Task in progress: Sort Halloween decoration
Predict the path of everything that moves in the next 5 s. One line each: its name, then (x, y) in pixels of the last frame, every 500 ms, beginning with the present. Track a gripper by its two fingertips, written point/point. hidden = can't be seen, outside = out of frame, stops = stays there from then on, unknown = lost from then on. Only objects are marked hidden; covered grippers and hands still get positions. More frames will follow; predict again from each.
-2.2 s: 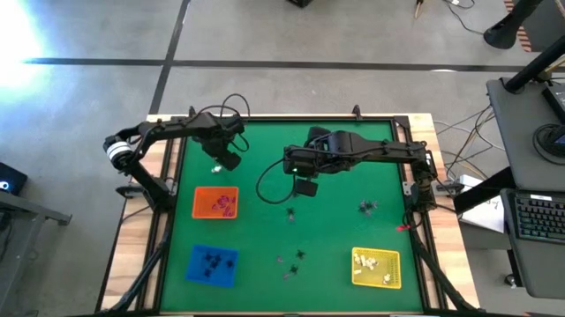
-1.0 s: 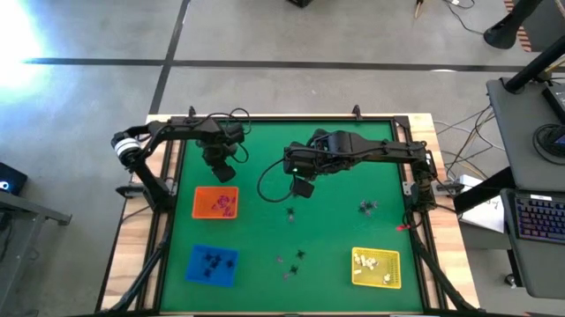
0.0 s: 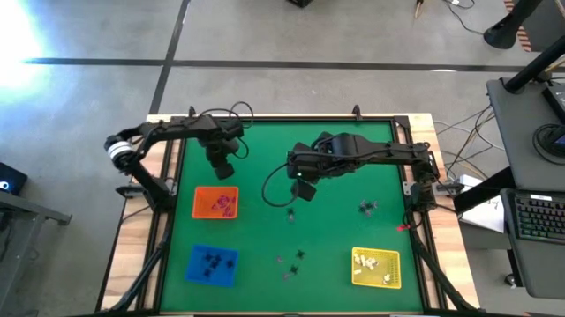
small white ghost decoration: hidden (232, 164) (250, 180) (269, 196) (283, 193) (288, 181) (294, 179) (295, 178) hidden hidden hidden
robot's left gripper: (219, 165)/(219, 166) (231, 164)/(231, 164) (248, 185)/(247, 185) (270, 198)/(270, 198) (284, 197)/(284, 197) (289, 183)/(289, 183) (294, 180)/(294, 180) (294, 179)/(294, 179) (295, 178)/(295, 178) (296, 178)/(296, 178) (293, 174)/(294, 181)
robot's right gripper: (305, 169)/(308, 165) (315, 192)/(318, 188) (321, 214)/(325, 211) (322, 222)/(326, 221) (304, 212)/(306, 210) (297, 188)/(304, 186) (291, 181)/(298, 179) (294, 179)/(300, 177) (294, 174)/(300, 172) (297, 174)/(298, 174) (295, 176)/(295, 176)

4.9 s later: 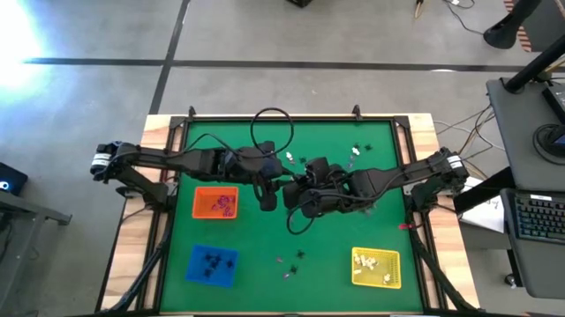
small white ghost decoration: hidden hidden (338, 225) hidden hidden hidden (357, 259) stops
robot's left gripper: (294, 175)/(295, 181) (285, 171)/(285, 180) (274, 174)/(274, 183) (270, 175)/(270, 184) (269, 175)/(269, 184) (260, 177)/(259, 186) (253, 175)/(253, 183) (252, 174)/(252, 183) (252, 174)/(252, 183) (251, 174)/(251, 183) (247, 174)/(247, 183)
robot's right gripper: (296, 176)/(296, 176) (304, 193)/(304, 193) (342, 235)/(342, 235) (363, 264)/(363, 264) (369, 264)/(372, 263) (371, 242)/(375, 240) (368, 207)/(372, 206) (365, 200)/(369, 200) (362, 201)/(366, 201) stops

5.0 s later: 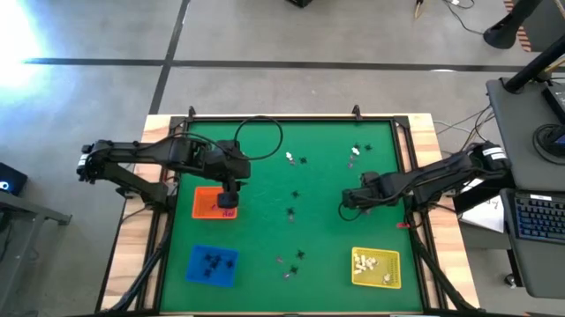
robot's left gripper: (247, 174)/(247, 183) (245, 170)/(245, 178) (243, 169)/(243, 178) (232, 162)/(233, 170) (220, 151)/(223, 160) (216, 149)/(218, 158) (214, 149)/(216, 157) (212, 152)/(214, 160) (213, 155)/(215, 163) (219, 148)/(222, 156) (210, 132)/(214, 140)
robot's right gripper: (362, 200)/(362, 200) (354, 196)/(354, 196) (345, 192)/(345, 192) (306, 186)/(306, 185) (266, 191)/(266, 191) (241, 199)/(241, 199) (229, 205)/(229, 205) (228, 206)/(232, 202) (280, 199)/(282, 195) (302, 188)/(304, 184) (325, 173)/(328, 169)

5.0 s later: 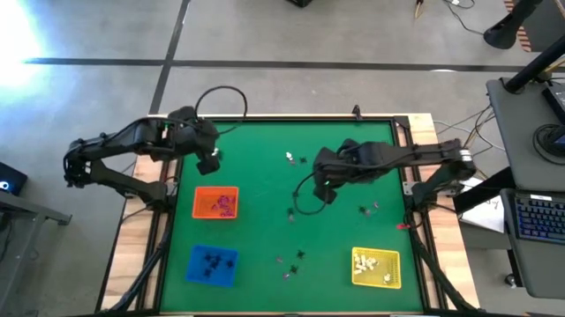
robot's right gripper: (325, 173)/(328, 169) (348, 145)/(352, 144) (364, 138)/(370, 137) (362, 145)/(368, 144) (365, 145)/(372, 144) (366, 147)/(372, 146) (369, 146)/(370, 146) (372, 138)/(372, 138) (372, 136)/(373, 136) (367, 147)/(374, 144) (366, 146)/(373, 143)

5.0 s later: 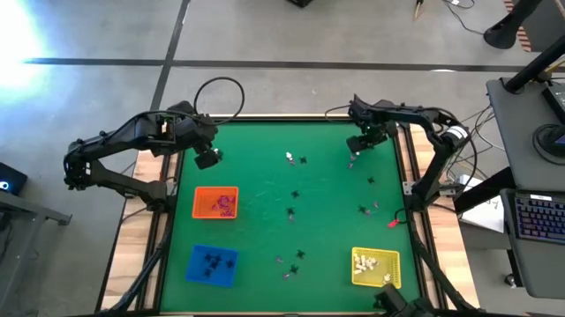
robot's left gripper: (207, 127)/(211, 135) (207, 127)/(211, 135) (207, 127)/(211, 135) (207, 127)/(211, 135) (208, 128)/(212, 136) (208, 128)/(212, 136) (210, 133)/(213, 141) (212, 148)/(215, 156) (204, 171)/(206, 178) (207, 188)/(207, 192) (207, 187)/(207, 191)
robot's right gripper: (366, 146)/(373, 143) (368, 146)/(376, 143) (369, 145)/(377, 142) (369, 145)/(376, 143) (374, 146)/(374, 146) (373, 144)/(373, 144) (365, 142)/(365, 142) (344, 155)/(344, 155) (314, 165)/(314, 165) (280, 186)/(280, 186) (246, 215)/(246, 215)

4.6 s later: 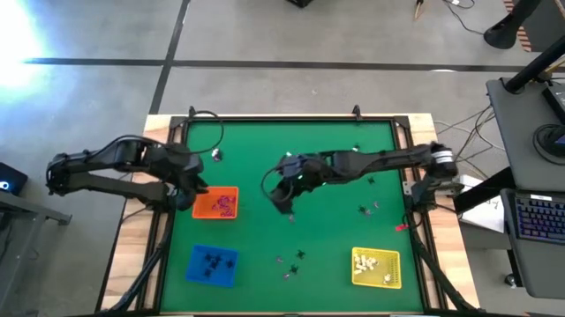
robot's left gripper: (208, 188)/(208, 192) (206, 187)/(206, 191) (207, 183)/(207, 188) (211, 181)/(211, 186) (213, 181)/(213, 185) (214, 181)/(214, 186) (215, 182)/(215, 186) (224, 183)/(225, 187) (226, 168)/(229, 174) (241, 147)/(244, 154) (217, 139)/(222, 144)
robot's right gripper: (272, 192)/(272, 192) (241, 220)/(241, 220) (223, 242)/(223, 242) (225, 252)/(225, 252) (226, 261)/(226, 261) (224, 264)/(224, 262) (242, 247)/(244, 244) (286, 209)/(287, 206) (307, 163)/(309, 159) (320, 131)/(322, 127) (324, 134)/(325, 130)

